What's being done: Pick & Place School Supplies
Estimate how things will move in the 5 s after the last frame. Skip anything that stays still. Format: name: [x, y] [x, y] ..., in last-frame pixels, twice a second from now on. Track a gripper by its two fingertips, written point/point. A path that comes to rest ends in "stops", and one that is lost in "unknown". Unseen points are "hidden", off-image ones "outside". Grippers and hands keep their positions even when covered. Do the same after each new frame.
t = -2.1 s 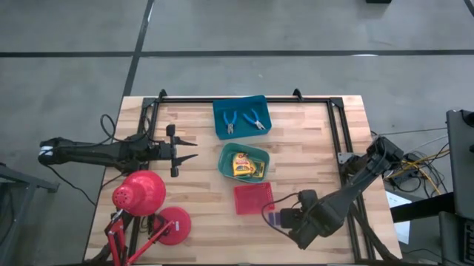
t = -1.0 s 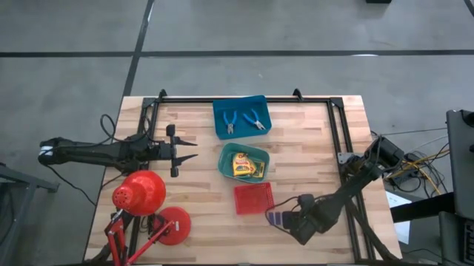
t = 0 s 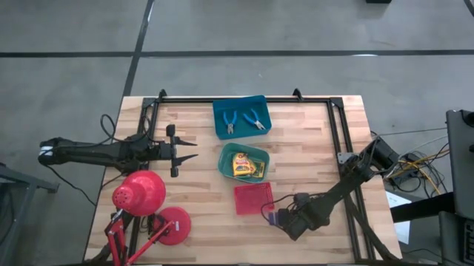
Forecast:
robot's right gripper: [296, 221]/[301, 221] [297, 221]/[300, 221] [295, 213]/[298, 213] [279, 204]/[282, 203] [259, 192]/[262, 191] [249, 201]/[252, 201] [248, 204]/[251, 204] [246, 204]/[252, 203] [250, 193]/[255, 192] [266, 195]/[271, 194] [288, 212]/[294, 212]

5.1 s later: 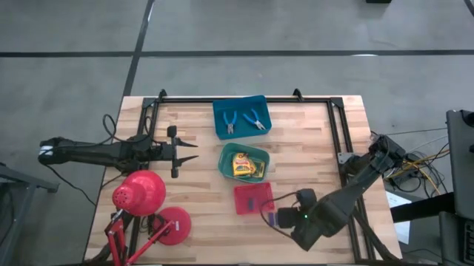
robot's right gripper: [292, 216]/[297, 216] [292, 221]/[299, 220] [288, 218]/[294, 218] [284, 220]/[291, 220] [283, 221]/[290, 221] [285, 220]/[291, 220] [286, 221]/[289, 221] [287, 221]/[290, 221] [282, 211]/[285, 211] [267, 197]/[271, 196] [261, 194]/[264, 193]

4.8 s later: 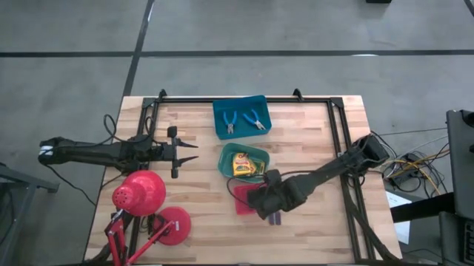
robot's right gripper: [262, 194]/[265, 193] [259, 196]/[262, 195] [257, 203]/[260, 202] [258, 203]/[261, 203] [254, 201]/[262, 199] [258, 191]/[265, 189] [272, 207]/[280, 205] [276, 219]/[284, 218] stops

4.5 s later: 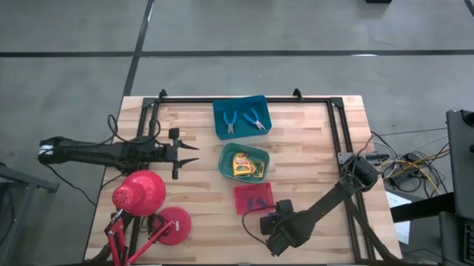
robot's right gripper: [276, 220]/[283, 219] [273, 220]/[281, 219] [275, 219]/[281, 218] [278, 221]/[285, 220] [279, 221]/[285, 220] [280, 221]/[283, 220] [280, 218]/[283, 217] [273, 202]/[276, 202] [261, 192]/[264, 191] [257, 200]/[260, 199] [258, 202]/[262, 201]

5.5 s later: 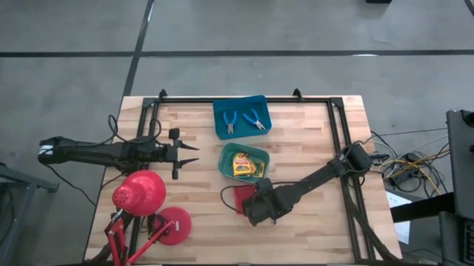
robot's right gripper: [256, 201]/[262, 199] [258, 200]/[265, 198] [273, 216]/[281, 215] [274, 218]/[282, 217] [273, 219]/[280, 218] [273, 220]/[278, 219] [274, 220]/[276, 220] [274, 220]/[275, 220] [277, 213]/[278, 213] [267, 194]/[267, 194] [260, 192]/[260, 192]

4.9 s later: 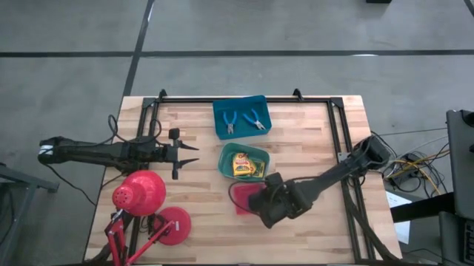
robot's right gripper: [261, 191]/[262, 191] [254, 200]/[254, 200] [251, 200]/[254, 200] [249, 200]/[254, 198] [248, 188]/[253, 185] [258, 158]/[263, 152] [262, 152]/[262, 145] [276, 146]/[276, 141] [312, 142]/[312, 137] [314, 150]/[313, 147] [306, 156]/[305, 153]

